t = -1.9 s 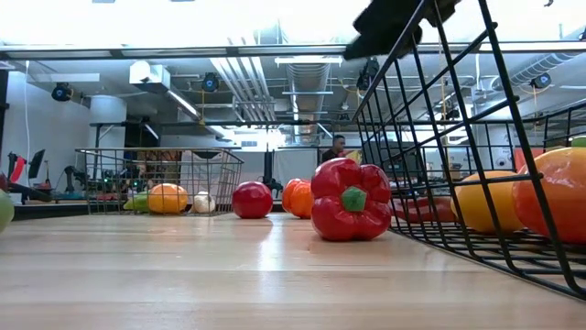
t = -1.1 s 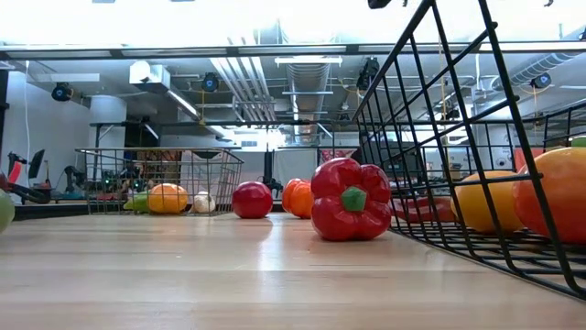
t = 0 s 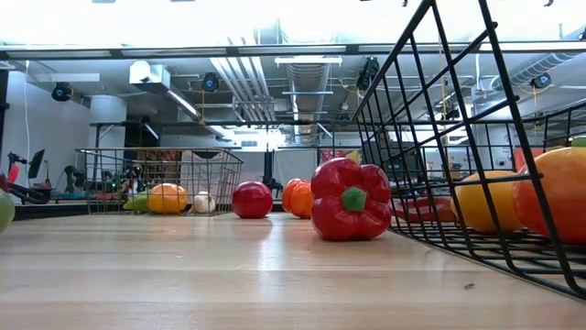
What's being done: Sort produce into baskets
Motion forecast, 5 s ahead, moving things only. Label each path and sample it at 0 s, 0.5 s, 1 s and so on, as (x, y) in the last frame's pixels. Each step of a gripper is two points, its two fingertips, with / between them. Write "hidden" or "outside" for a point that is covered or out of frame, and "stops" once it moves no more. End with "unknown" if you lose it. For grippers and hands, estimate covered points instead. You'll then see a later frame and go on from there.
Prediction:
dark green avocado: hidden hidden (388, 15) (441, 77) (464, 131) (461, 195) (471, 205) stops
red-orange mango: (565, 195) (565, 195) (565, 195) (565, 195) (565, 195) (567, 195) (577, 196) stops
robot's left gripper: outside outside outside outside (244, 18)/(245, 2) (243, 20)/(244, 3) (251, 39)/(251, 25) (305, 92)/(311, 86) (336, 146)/(348, 147) (338, 179)/(351, 188) (340, 182)/(349, 188)
robot's right gripper: outside outside outside/(342, 14) (471, 98)/(458, 117) (491, 147)/(474, 155) (489, 146)/(469, 156) (478, 142)/(461, 151) (463, 99)/(446, 120) (466, 90)/(446, 113) (460, 93)/(443, 114) (460, 93)/(443, 114)

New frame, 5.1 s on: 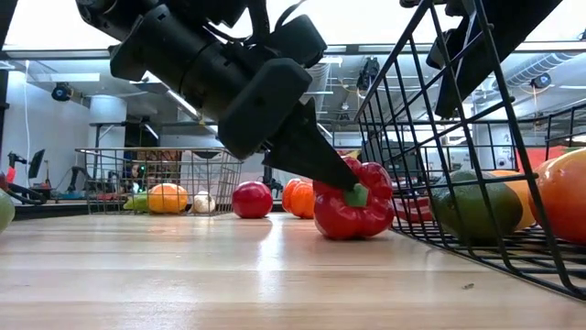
red bell pepper: (353, 198) (332, 174) (260, 110) (209, 86) (198, 114) (203, 148) (201, 161) (198, 173) (196, 181) stops
robot's left gripper: (340, 180)/(348, 186) (323, 156)/(327, 158) (252, 88)/(253, 93) (198, 66)/(205, 71) (199, 108)/(209, 106) (201, 140)/(211, 141) (196, 156)/(206, 161) (198, 164)/(207, 170) (197, 170)/(206, 175) stops
robot's right gripper: (460, 94)/(443, 114) (460, 94)/(443, 114) (459, 94)/(442, 114) (447, 95)/(432, 112) (446, 94)/(431, 111) (441, 95)/(427, 111) stops

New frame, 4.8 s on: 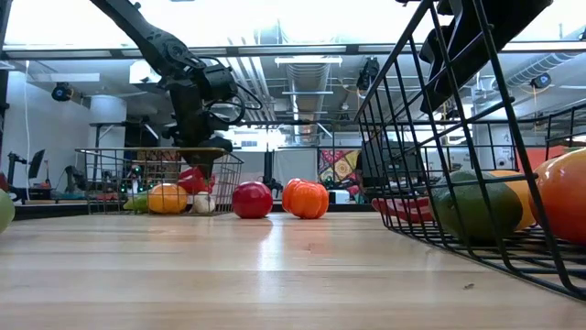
robot's left gripper: (197, 169)/(207, 176) (194, 167)/(204, 175) (193, 167)/(205, 175) (188, 150)/(200, 158) (203, 108)/(215, 105) (199, 74)/(199, 60) (172, 78)/(157, 58) (127, 129)/(107, 122) (133, 133)/(116, 130) (135, 132)/(119, 130) (139, 131)/(125, 130)
robot's right gripper: (441, 95)/(427, 111) (440, 94)/(427, 110) (440, 94)/(427, 110) (440, 94)/(426, 110) (434, 94)/(422, 109) (430, 91)/(419, 107) (433, 91)/(421, 108) (508, 93)/(486, 117) (435, 48)/(440, 59) (405, 91)/(410, 97) (412, 138)/(414, 143)

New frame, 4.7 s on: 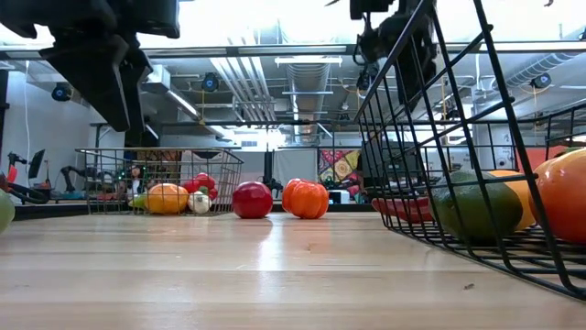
robot's left gripper: (138, 132)/(124, 130) (139, 131)/(125, 129) (140, 131)/(126, 129) (144, 130)/(130, 129) (146, 128)/(134, 128) stops
robot's right gripper: (405, 105)/(409, 113) (416, 155)/(418, 158) (416, 169)/(435, 171) (399, 170)/(419, 175) (396, 174)/(416, 180) (399, 179)/(420, 185) (405, 187)/(426, 192) (403, 186)/(421, 191) (397, 185)/(415, 191) (395, 182)/(412, 188) (380, 180)/(401, 187)

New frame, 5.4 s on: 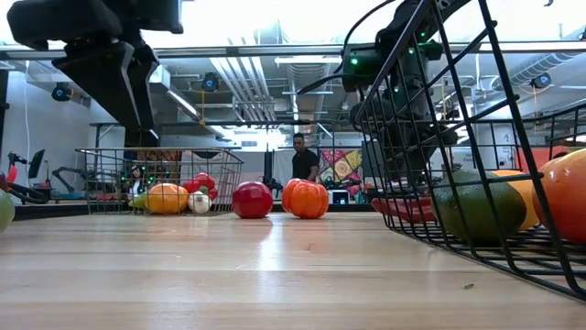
red chili pepper: (415, 209) (415, 209) (413, 209) (407, 208) (403, 210) stops
black wire basket: (494, 163) (494, 163) (494, 163) (494, 163) (494, 163) (494, 163) (490, 163) (483, 164) stops
robot's left gripper: (149, 127)/(135, 130) (155, 121)/(140, 129) (159, 117)/(146, 128) stops
robot's right gripper: (396, 181)/(409, 184) (405, 188)/(405, 188) (408, 200)/(408, 200) (389, 196)/(389, 196) (420, 177)/(420, 177) (415, 180)/(410, 180) (411, 184)/(405, 183) (409, 181)/(405, 181) (411, 180)/(408, 180) (379, 165)/(383, 163) (402, 179)/(415, 174)

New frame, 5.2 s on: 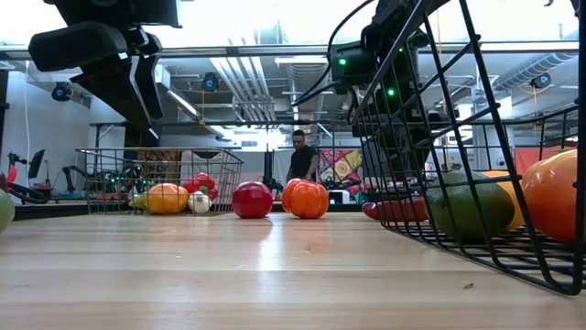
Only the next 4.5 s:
robot's left gripper: (159, 117)/(147, 127) (159, 116)/(147, 127) (161, 115)/(149, 126) (161, 115)/(150, 126) (167, 110)/(157, 123) (166, 110)/(161, 121) (186, 97)/(173, 116) (186, 95)/(175, 113) (193, 84)/(185, 104) (193, 89)/(184, 106)
robot's right gripper: (401, 182)/(415, 177) (393, 184)/(416, 180) (389, 185)/(417, 182) (381, 181)/(415, 181) (381, 179)/(415, 181) (369, 177)/(404, 181) (362, 176)/(395, 181) (382, 179)/(417, 181) (382, 179)/(421, 182) (389, 183)/(419, 184)

